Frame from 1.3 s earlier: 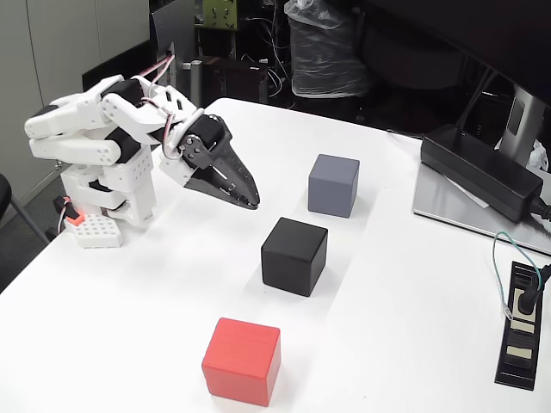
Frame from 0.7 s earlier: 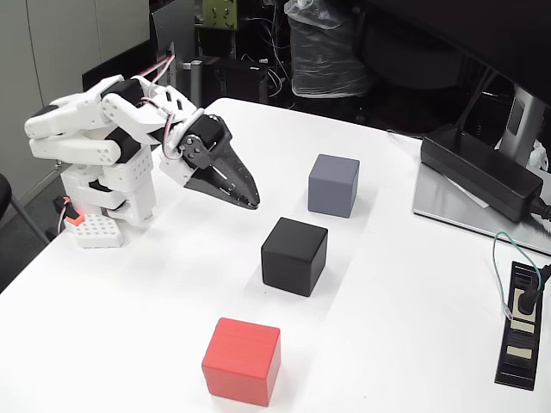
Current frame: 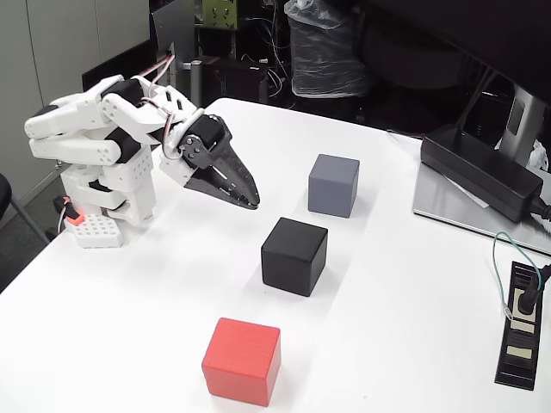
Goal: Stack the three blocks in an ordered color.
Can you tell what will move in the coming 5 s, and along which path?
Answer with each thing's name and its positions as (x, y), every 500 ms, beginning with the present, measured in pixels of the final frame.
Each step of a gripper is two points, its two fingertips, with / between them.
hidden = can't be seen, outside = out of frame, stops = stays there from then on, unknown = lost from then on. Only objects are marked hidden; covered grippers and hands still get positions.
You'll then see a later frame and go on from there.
gripper: (260, 207)/(260, 207) (260, 207)/(260, 207) (262, 205)/(275, 191) (252, 148)/(276, 105) (274, 102)/(314, 67) (290, 133)/(336, 119) (306, 167)/(367, 157) (302, 178)/(361, 169) (307, 187)/(362, 180) (312, 185)/(355, 182) (314, 183)/(352, 180)

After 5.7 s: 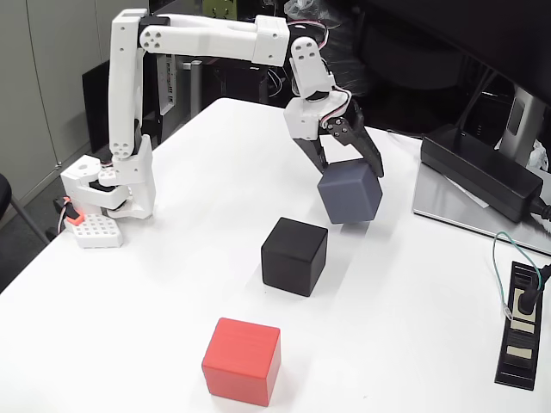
gray cube: (350, 191) (356, 132) (350, 170) (301, 211) (244, 254) (212, 294) (223, 314) (226, 321) (224, 321) (217, 318) (217, 318)
gripper: (335, 180)/(375, 180) (341, 122)/(384, 117) (351, 140)/(403, 128) (288, 207)/(345, 207) (237, 233)/(290, 245) (211, 266)/(257, 287) (220, 290)/(267, 312) (221, 299)/(267, 322) (221, 299)/(267, 323) (219, 298)/(284, 333) (219, 298)/(284, 333)

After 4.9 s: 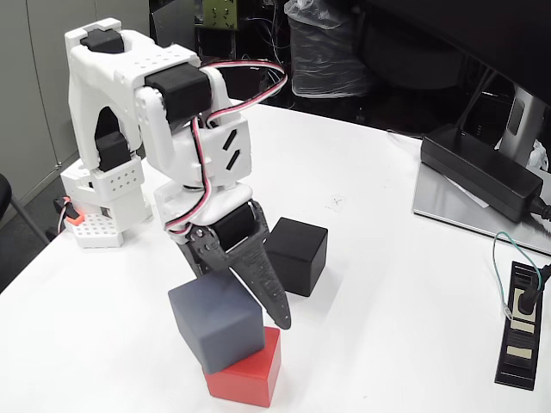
black cube: (294, 256) (294, 256) (294, 256) (294, 256) (294, 256) (294, 256) (291, 256) (287, 256) (276, 263) (290, 230) (304, 191)
gripper: (219, 298)/(284, 333) (237, 286)/(307, 314) (260, 255)/(333, 272) (249, 210)/(324, 219) (248, 206)/(318, 214) (256, 232)/(323, 237) (260, 244)/(324, 249) (259, 246)/(323, 253) (259, 254)/(304, 261) (271, 243)/(319, 250) (280, 184)/(334, 181)

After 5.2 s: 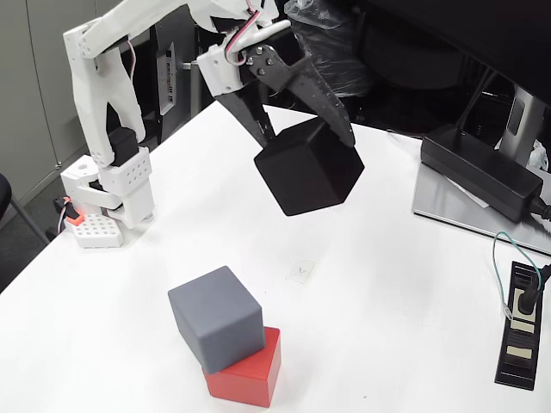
black cube: (310, 166) (241, 189) (187, 230) (164, 244) (181, 242) (197, 247) (203, 258) (212, 271) (229, 286) stops
gripper: (288, 165)/(343, 154) (226, 169)/(277, 151) (180, 217)/(221, 224) (157, 230)/(191, 245) (180, 229)/(219, 236) (188, 238)/(230, 247) (189, 247)/(231, 260) (197, 254)/(241, 263) (197, 252)/(249, 263) (197, 252)/(249, 263) (194, 152)/(241, 105)

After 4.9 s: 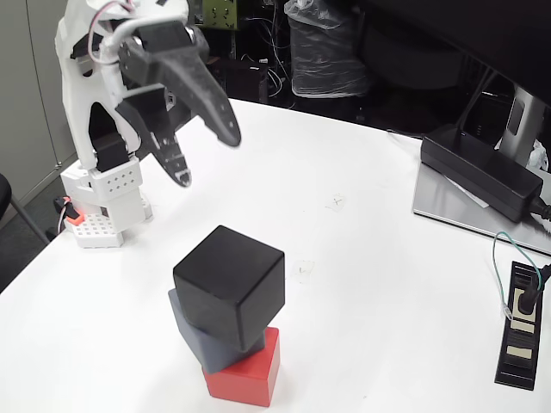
gripper: (189, 183)/(236, 151) (230, 70)/(231, 67) (223, 65)/(227, 56) (264, 126)/(268, 118) (278, 191)/(282, 184) (283, 184)/(285, 177) (285, 180)/(288, 175) (274, 196)/(277, 192) stops

